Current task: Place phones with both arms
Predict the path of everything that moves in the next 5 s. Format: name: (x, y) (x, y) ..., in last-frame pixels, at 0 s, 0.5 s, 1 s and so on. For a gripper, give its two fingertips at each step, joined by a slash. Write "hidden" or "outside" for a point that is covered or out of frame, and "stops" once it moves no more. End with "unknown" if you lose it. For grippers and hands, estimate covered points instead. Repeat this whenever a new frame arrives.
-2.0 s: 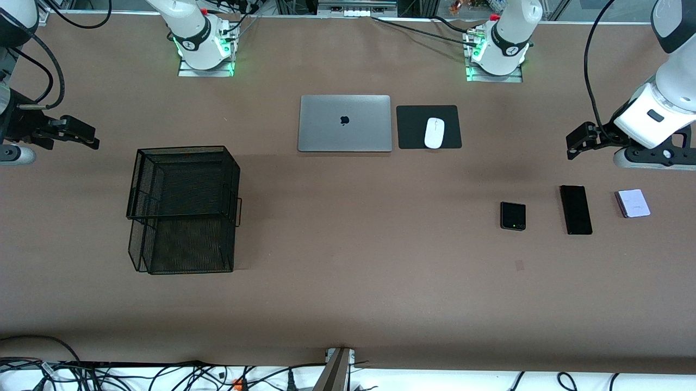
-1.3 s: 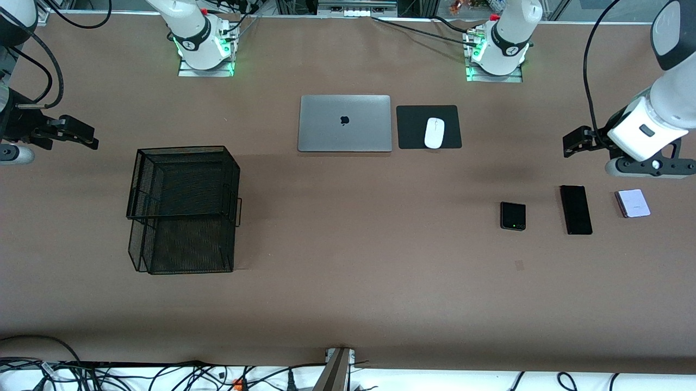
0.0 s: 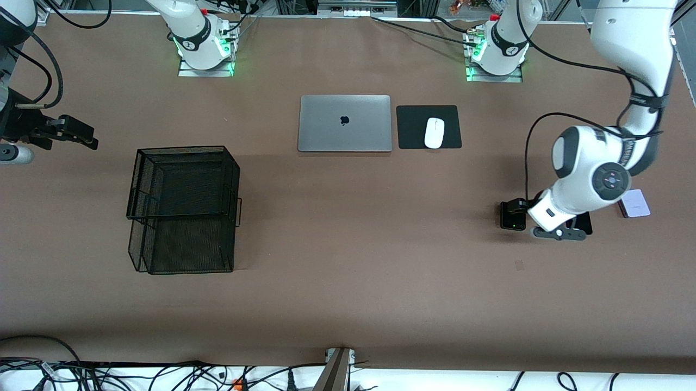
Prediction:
small square black phone: (513, 216) (513, 216) (509, 217) hidden hidden (364, 193) stops
robot's left gripper: (512, 211)/(542, 213) (494, 212)/(522, 215) (496, 217)/(519, 220) (427, 204)/(452, 210) (353, 190)/(376, 191) (360, 200)/(389, 200) (463, 211)/(497, 210) (550, 218)/(583, 218) (559, 219)/(589, 221) (561, 212)/(590, 215) (563, 213)/(587, 215)
robot's right gripper: (53, 146)/(94, 146) (53, 146)/(95, 146) (53, 146)/(94, 146) (53, 146)/(94, 146) (53, 146)/(94, 146) (53, 146)/(95, 146) (114, 159)/(154, 156) (277, 161)/(312, 161) (345, 176)/(376, 180) (351, 190)/(379, 192) (353, 194)/(376, 196)

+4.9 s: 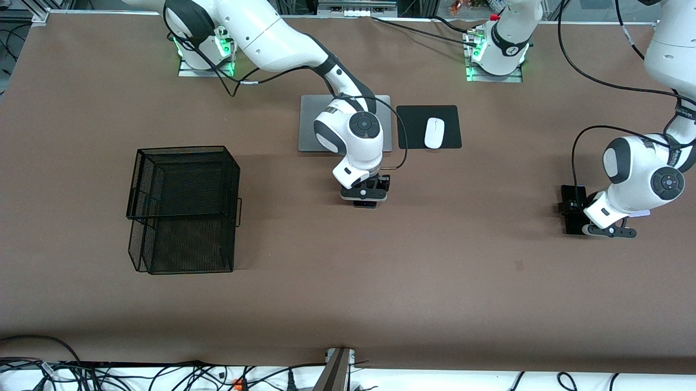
small square black phone: (364, 193) (352, 190) hidden (154, 177) (153, 181) (151, 185) stops
long black smartphone: (575, 210) (572, 210) (561, 211) (461, 203) (405, 197) (363, 191) (343, 189) stops
robot's left gripper: (562, 212)/(587, 215) (557, 211)/(580, 215) (551, 213)/(577, 219) (455, 208)/(482, 215) (346, 197)/(370, 200) (331, 190)/(354, 191) (338, 200)/(366, 201) (455, 211)/(490, 209) (557, 210)/(591, 208) (605, 214)/(636, 216) (615, 206)/(642, 206)
robot's right gripper: (353, 193)/(376, 195) (342, 189)/(367, 192) (241, 188)/(272, 189) (143, 176)/(171, 173) (151, 183)/(175, 180) (136, 187)/(165, 184) (117, 185)/(150, 182) (151, 188)/(186, 186) (288, 185)/(321, 185) (329, 187)/(358, 185) (327, 194)/(354, 191)

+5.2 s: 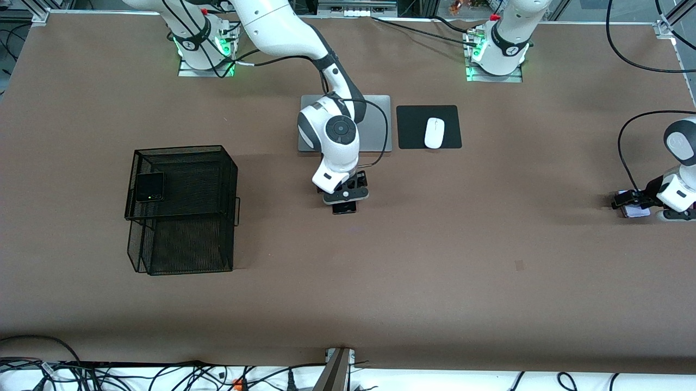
long black smartphone: (343, 189) (345, 188) (300, 181) (226, 179) (191, 181) stops
lavender folded phone: (633, 203) (633, 203) (633, 203) (633, 203) (634, 205) (622, 210) (597, 217) (470, 213) hidden hidden hidden
robot's left gripper: (614, 206)/(640, 206) (623, 203)/(650, 202) (623, 201)/(650, 200) (618, 202)/(644, 200) (618, 203)/(640, 201) (628, 205)/(654, 207) (581, 207)/(610, 213) (461, 200)/(490, 208) (365, 201)/(390, 204) (340, 202)/(364, 206) (361, 217)/(391, 219)
robot's right gripper: (328, 195)/(354, 191) (333, 192)/(356, 190) (296, 180)/(323, 179) (185, 187)/(215, 187) (179, 182)/(205, 181) (170, 186)/(202, 185) (149, 186)/(183, 183) (106, 181)/(145, 182) (104, 181)/(143, 181) (107, 181)/(147, 181) (118, 182)/(157, 182)

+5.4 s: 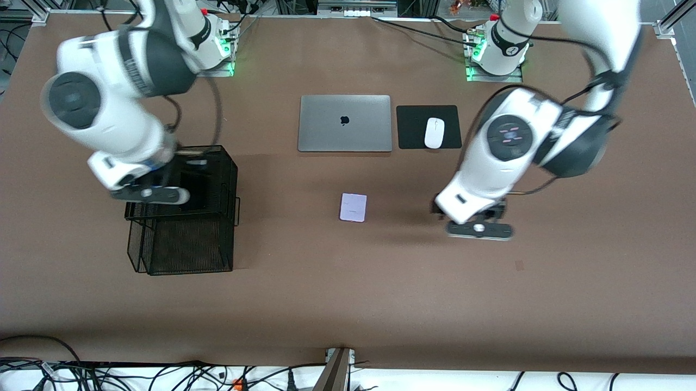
lavender folded phone: (353, 207) (353, 207) (353, 207) (353, 208) (353, 209) (352, 210) (320, 211) (221, 239) (175, 256) (186, 251) (185, 248)
robot's left gripper: (441, 215)/(478, 218) (537, 189)/(579, 198) (579, 158)/(623, 164) stops
robot's right gripper: (171, 174)/(209, 177) (274, 163)/(308, 168) (336, 174)/(366, 180) (343, 192)/(370, 200) (340, 201)/(367, 209) (343, 203)/(365, 209) (316, 198)/(343, 206) (198, 230)/(229, 233) (161, 248)/(190, 247) (174, 246)/(200, 245) (158, 243)/(189, 243)

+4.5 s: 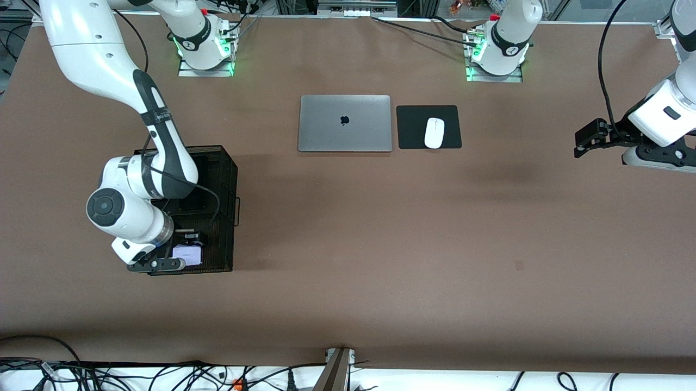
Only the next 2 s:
robot's right gripper: (175, 246)/(201, 245) (159, 244)/(191, 244) (121, 206)/(158, 206) (64, 140)/(105, 144) (43, 132)/(85, 138)

